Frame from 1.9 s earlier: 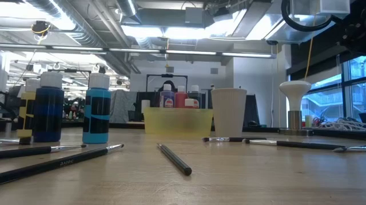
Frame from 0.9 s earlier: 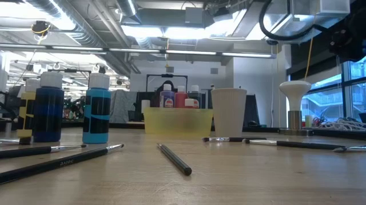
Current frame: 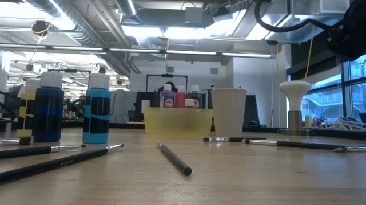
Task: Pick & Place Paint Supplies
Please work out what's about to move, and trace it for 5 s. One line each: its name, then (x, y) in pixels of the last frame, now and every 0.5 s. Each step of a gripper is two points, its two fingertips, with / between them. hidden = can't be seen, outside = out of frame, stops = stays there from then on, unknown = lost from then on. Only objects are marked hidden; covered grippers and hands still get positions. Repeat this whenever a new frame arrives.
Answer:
green paint bottle: hidden hidden (232, 26) (212, 38) (194, 57) (195, 76) (194, 94) (195, 104) (196, 108) (198, 110) (200, 112)
robot's right gripper: outside outside (288, 5)/(292, 18) (214, 26)/(219, 33) (201, 49)/(204, 53) (202, 68)/(205, 71) (200, 84)/(202, 86) (201, 96)/(203, 97) (201, 96)/(204, 98) (201, 96)/(204, 98) (208, 104)/(211, 105)

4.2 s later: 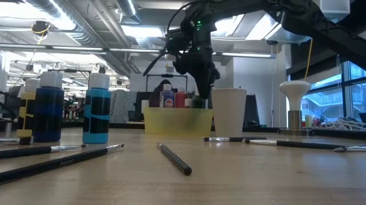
green paint bottle: (196, 109) (199, 111) (201, 113) stops
robot's right gripper: (202, 97)/(204, 98) (203, 98)/(206, 99) (208, 104)/(211, 105) (207, 103)/(211, 105) (206, 100)/(211, 102) (199, 79)/(204, 83) (201, 30)/(203, 40) outside outside outside outside

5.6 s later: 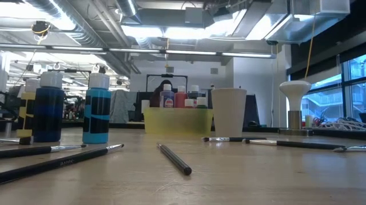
short black paintbrush: (234, 140) (234, 140) (234, 140) (234, 140) (234, 140) (234, 140) (237, 140) (246, 137) (252, 121) hidden hidden
robot's right gripper: outside outside (234, 61)/(223, 63) (214, 110)/(210, 109) (204, 130)/(200, 127) (208, 142)/(203, 139) (207, 142)/(205, 141) (207, 142)/(207, 142) (210, 109)/(210, 109) outside outside

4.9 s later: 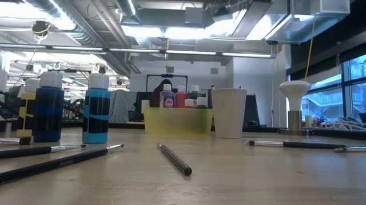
short black paintbrush: hidden hidden hidden (246, 15) (238, 40) (229, 66) (228, 73) (226, 82) (230, 100) (234, 111) (234, 111)
robot's right gripper: outside outside outside outside (228, 11)/(228, 11) (223, 42)/(223, 42) (224, 48)/(224, 48) (221, 57)/(222, 58) (218, 49)/(223, 54) (213, 24)/(214, 34) (213, 20)/(213, 31)

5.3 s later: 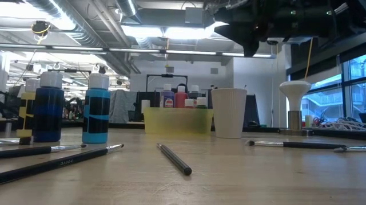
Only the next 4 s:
robot's right gripper: (214, 17)/(213, 28) (216, 12)/(214, 24) (220, 5)/(215, 18) (220, 5)/(215, 18) (220, 4)/(215, 18) stops

